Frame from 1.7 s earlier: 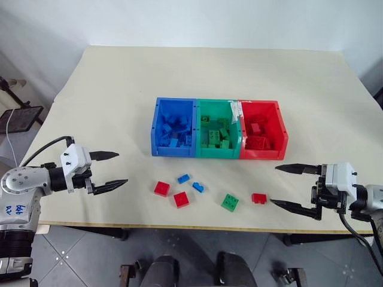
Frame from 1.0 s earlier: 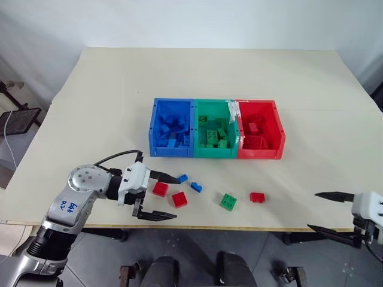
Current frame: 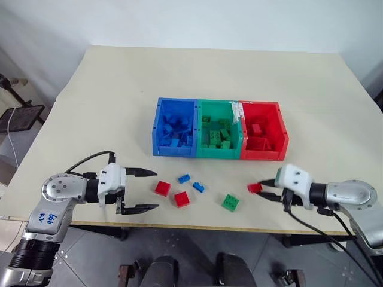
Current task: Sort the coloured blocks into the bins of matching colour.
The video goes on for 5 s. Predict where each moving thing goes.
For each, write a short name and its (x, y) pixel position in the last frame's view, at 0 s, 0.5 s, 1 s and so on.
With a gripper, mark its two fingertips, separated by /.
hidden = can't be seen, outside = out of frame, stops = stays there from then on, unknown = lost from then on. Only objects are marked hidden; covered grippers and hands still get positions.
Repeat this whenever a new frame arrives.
small red block: (255, 188) (258, 158) (262, 127) (260, 127) hidden hidden hidden (259, 127) (262, 127) (264, 128) (265, 128)
green square block: (230, 203) (230, 203) (230, 203) (229, 203) (227, 167) (220, 128) (200, 117) (205, 115) (207, 116) (209, 116) (210, 116)
blue studded block: (198, 187) (198, 187) (198, 187) (197, 187) (197, 187) (195, 188) (194, 189) (196, 188) (199, 186) (201, 184) (202, 169)
left gripper: (157, 174)/(159, 205) (158, 163)/(162, 195) (159, 152)/(164, 185) (158, 171)/(158, 202) (148, 164)/(153, 193) (140, 155)/(149, 182) (127, 155)/(137, 180) (145, 171)/(143, 201) (166, 174)/(164, 196) (188, 177)/(185, 190) (203, 165)/(200, 173)
right gripper: (258, 182)/(256, 193) (275, 175)/(268, 193) (291, 169)/(281, 194) (245, 188)/(239, 214) (229, 157)/(220, 176) (228, 120)/(216, 136) (237, 122)/(225, 147) (274, 174)/(271, 206) (270, 178)/(266, 211) (266, 183)/(261, 216) (267, 176)/(258, 208)

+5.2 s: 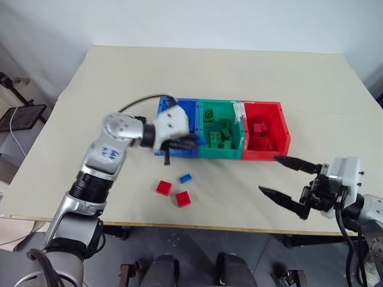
blue studded block: (199, 141) (176, 129) (173, 131) stops
blue rectangular block: (186, 178) (186, 178) (184, 178) (184, 178) (184, 178) (184, 175) (183, 157) (182, 140) (183, 130) stops
left gripper: (200, 138)/(197, 146) (179, 119)/(186, 131) (124, 130)/(136, 151) (150, 150)/(157, 176) (180, 165)/(186, 185) (180, 169)/(185, 182) (158, 151)/(167, 167) (137, 134)/(149, 152) (123, 139)/(133, 158) (162, 163)/(156, 185) (193, 185)/(175, 209)
right gripper: (274, 157)/(259, 187) (280, 144)/(262, 172) (269, 147)/(254, 176) (263, 155)/(253, 185) (259, 160)/(250, 191) (260, 157)/(249, 188) (264, 155)/(251, 185) (267, 153)/(252, 182) (266, 158)/(252, 188) (265, 175)/(256, 207) (264, 193)/(260, 227)

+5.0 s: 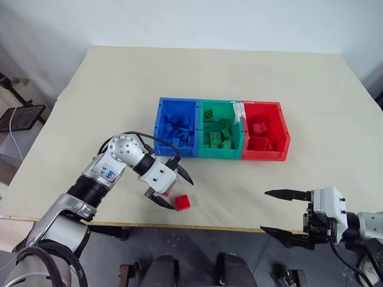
red square block: (183, 203) (186, 199) (222, 140) (259, 121) (254, 127) (251, 126) (254, 127) (254, 127) (259, 128) (257, 128) (251, 126)
red square block: (164, 188) hidden (166, 188) hidden (164, 189) (161, 190) (163, 189) (163, 186) (211, 147) (249, 127) (255, 129)
left gripper: (193, 185)/(175, 209) (194, 196)/(184, 208) (226, 129)/(223, 146) (267, 112)/(272, 125) (243, 96)/(252, 123) (142, 132)/(150, 158) (152, 165)/(151, 193) (166, 177)/(163, 194) (216, 139)/(214, 156) (254, 115)/(259, 132) (221, 96)/(231, 122)
right gripper: (264, 193)/(260, 227) (265, 193)/(259, 226) (298, 165)/(275, 188) (315, 158)/(282, 176) (290, 155)/(263, 178) (261, 154)/(246, 184) (261, 177)/(254, 209) (261, 183)/(254, 215) (288, 171)/(269, 196) (312, 165)/(281, 183) (292, 163)/(267, 186)

